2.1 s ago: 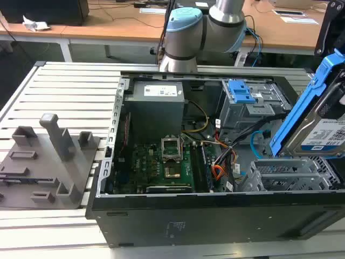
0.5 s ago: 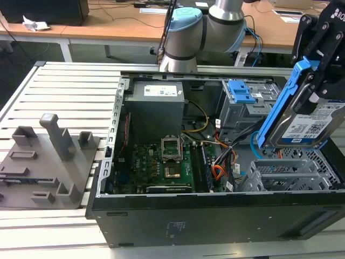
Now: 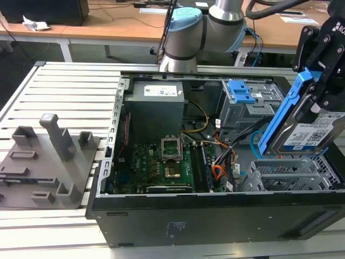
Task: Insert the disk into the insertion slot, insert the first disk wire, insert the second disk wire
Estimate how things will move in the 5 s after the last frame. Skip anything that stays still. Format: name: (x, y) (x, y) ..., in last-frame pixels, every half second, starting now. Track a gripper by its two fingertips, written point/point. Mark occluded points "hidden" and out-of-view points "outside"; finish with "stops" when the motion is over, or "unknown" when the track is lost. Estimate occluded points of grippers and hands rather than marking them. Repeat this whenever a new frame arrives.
hard disk in blue caddy: (311, 115) (311, 127) (307, 136) (301, 144) (298, 150) (295, 155) (286, 168) (275, 182) stops
gripper: (295, 107)/(304, 120) (295, 118)/(304, 131) (291, 126)/(299, 139) (287, 133)/(294, 146) (284, 138)/(291, 151) (280, 144)/(287, 157) (278, 146)/(285, 159) (277, 144)/(286, 161) (281, 152)/(282, 154) stops

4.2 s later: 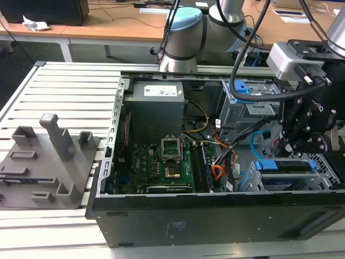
gripper: (281, 153)/(281, 153) (281, 153)/(281, 153) (281, 153)/(281, 153) (280, 149)/(284, 156) (287, 144)/(291, 151) (286, 138)/(289, 144) (284, 133)/(287, 138) stops

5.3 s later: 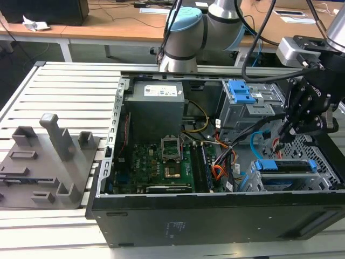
gripper: (284, 134)/(287, 139) (285, 136)/(286, 138) (292, 146)/(293, 149) (297, 155)/(299, 157) (297, 154)/(298, 157) (297, 155)/(298, 157) (298, 156)/(299, 159) (298, 157)/(299, 160) (298, 158)/(299, 161) (297, 158)/(299, 162) (303, 146)/(307, 153)

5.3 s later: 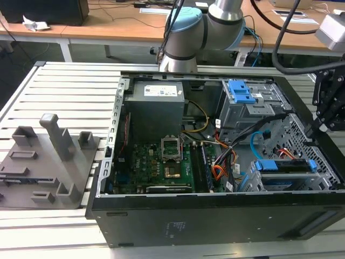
gripper: (311, 136)/(312, 137) (305, 134)/(305, 134) (295, 134)/(295, 134) (295, 134)/(295, 134) (294, 134)/(295, 134) (294, 134)/(295, 134) (293, 131)/(296, 138) (291, 130)/(298, 140) (286, 128)/(294, 137) (271, 119)/(277, 127) (264, 123)/(271, 130)

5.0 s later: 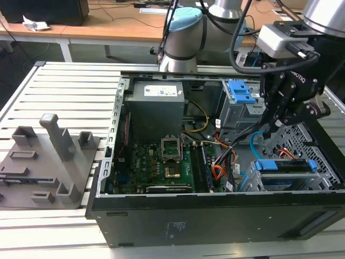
blue SATA cable: (257, 144) (257, 144) (257, 144) (256, 143) (256, 143) (257, 148) (259, 151) (261, 151) (263, 151) (265, 151) (269, 150)
gripper: (264, 123)/(271, 130) (262, 127)/(269, 135) (261, 131)/(267, 139) (262, 133)/(266, 138) (263, 134)/(265, 137) (268, 144)/(270, 147) (271, 154)/(274, 156) (274, 154)/(276, 157) (276, 154)/(278, 157) (276, 155)/(278, 158) (280, 155)/(282, 158)

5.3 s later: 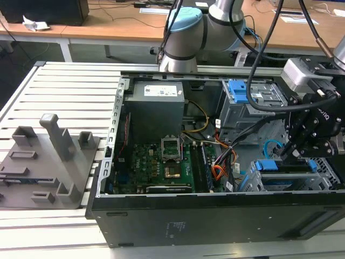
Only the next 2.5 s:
gripper: (286, 155)/(288, 158) (287, 156)/(288, 159) (286, 157)/(288, 160) (286, 159)/(287, 162) (290, 151)/(294, 157) (303, 139)/(303, 139)

